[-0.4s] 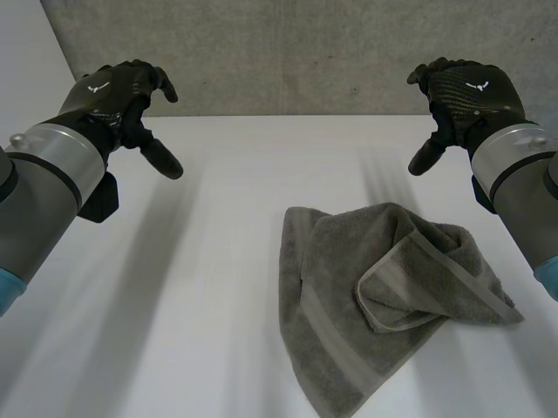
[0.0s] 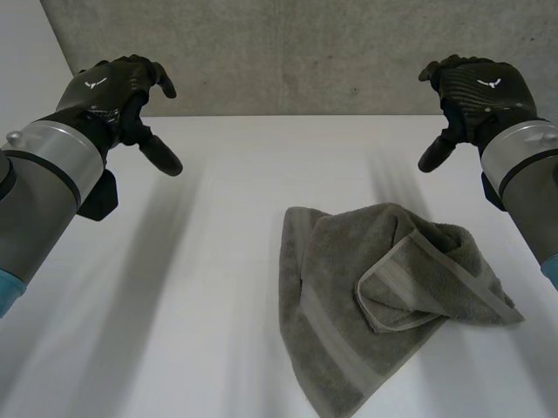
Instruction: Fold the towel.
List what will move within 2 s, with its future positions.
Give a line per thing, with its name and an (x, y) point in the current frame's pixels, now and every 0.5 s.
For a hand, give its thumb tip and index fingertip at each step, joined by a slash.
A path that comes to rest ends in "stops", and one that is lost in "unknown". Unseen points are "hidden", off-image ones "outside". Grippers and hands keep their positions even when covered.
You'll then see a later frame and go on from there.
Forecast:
left hand: (175, 171)/(172, 95) (253, 251)/(271, 180) (280, 392)/(343, 329) (303, 403)/(358, 356) (317, 409)/(368, 372)
right hand: (425, 167)/(422, 78) (439, 198)/(400, 119) (439, 230)/(396, 163) (436, 241)/(393, 176) (433, 248)/(391, 184)

